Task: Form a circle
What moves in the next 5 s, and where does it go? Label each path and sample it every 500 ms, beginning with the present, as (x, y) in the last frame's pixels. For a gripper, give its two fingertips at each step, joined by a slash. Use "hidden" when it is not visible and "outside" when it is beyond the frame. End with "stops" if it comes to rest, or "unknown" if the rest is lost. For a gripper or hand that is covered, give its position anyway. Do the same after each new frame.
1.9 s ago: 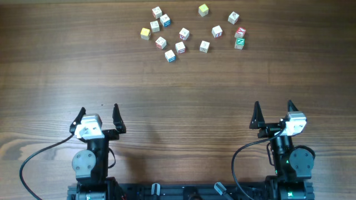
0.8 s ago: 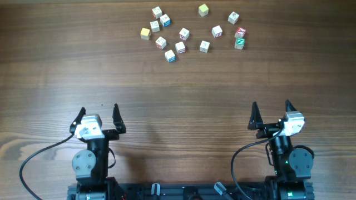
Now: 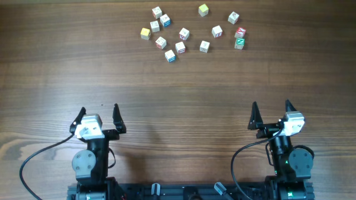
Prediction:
robot's left gripper: (85, 108)/(115, 105) (91, 106)/(122, 106) (92, 105)/(122, 106) (91, 105)/(122, 106) (92, 102)/(123, 105) (86, 79)/(119, 81) (126, 40)/(157, 43) (138, 22)/(166, 24) (151, 31)/(172, 33) (154, 36)/(170, 38) (157, 38)/(167, 39)

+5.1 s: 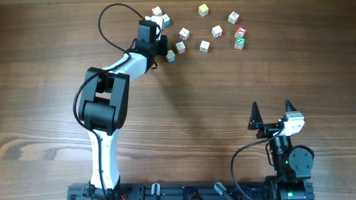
robot's left gripper: (158, 38)/(166, 39) (152, 30)/(157, 30) (151, 65)/(158, 66) (168, 81)/(173, 82) (170, 85)/(175, 87) (168, 80)/(173, 81) (160, 80)/(165, 81) (157, 76)/(168, 79) (138, 50)/(167, 59) (93, 82)/(125, 76) (94, 87)/(125, 80)
robot's right gripper: (255, 103)/(285, 100) (255, 103)/(285, 100) (255, 103)/(285, 100) (255, 103)/(285, 100) (255, 103)/(285, 100) (255, 103)/(285, 100) (255, 103)/(285, 100) (255, 103)/(285, 100) (255, 103)/(285, 100) (251, 103)/(273, 102) (240, 106)/(254, 107)

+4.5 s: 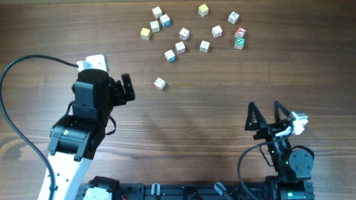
robot's right gripper: (251, 103)/(273, 102) (240, 106)/(254, 107) (234, 68)/(256, 74) (199, 36)/(223, 39) (196, 43)/(212, 45) (201, 44)/(208, 45) (203, 48)/(210, 48) (175, 68)/(182, 69) (172, 74)/(178, 75) (170, 75)/(176, 76) (167, 74)/(178, 77)

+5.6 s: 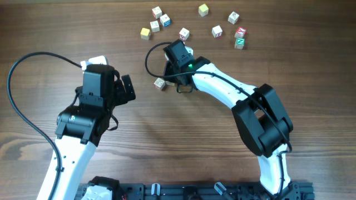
robot's right gripper: (168, 73)/(176, 75) (166, 73)/(178, 76) (165, 73)/(178, 76) (165, 73)/(178, 76) (162, 72)/(182, 77) (167, 74)/(179, 78) (168, 75)/(177, 78) (166, 76)/(176, 80) (166, 76)/(175, 80) (165, 75)/(176, 80) (170, 66)/(189, 75)

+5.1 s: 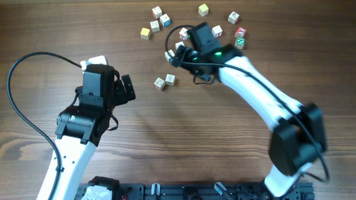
white block with dark red letter: (180, 48) (180, 48) (180, 48) (180, 48) (180, 48) (180, 48) hidden hidden hidden (224, 58) (208, 76)
robot's right gripper: (175, 60)/(196, 70) (202, 49)/(228, 62) (205, 50)/(231, 61) (193, 49)/(219, 57) (172, 49)/(195, 46) (171, 47)/(191, 44) (175, 46)/(189, 45) (175, 47)/(187, 45) (177, 47)/(183, 46) (202, 38)/(210, 38) (208, 71)/(215, 72)

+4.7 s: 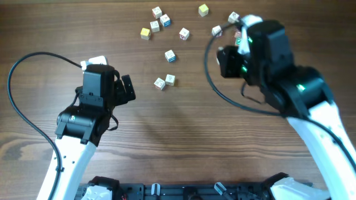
white block with dark red letter: (224, 58) (203, 82) hidden hidden hidden (181, 90) (180, 89) stops
robot's right gripper: (219, 54)/(228, 55) (190, 87)/(197, 88) (180, 92)/(186, 92) (176, 90)/(185, 89) (174, 90)/(187, 88) (178, 95)/(187, 94) (178, 93)/(185, 91) (177, 91)/(183, 89) stops

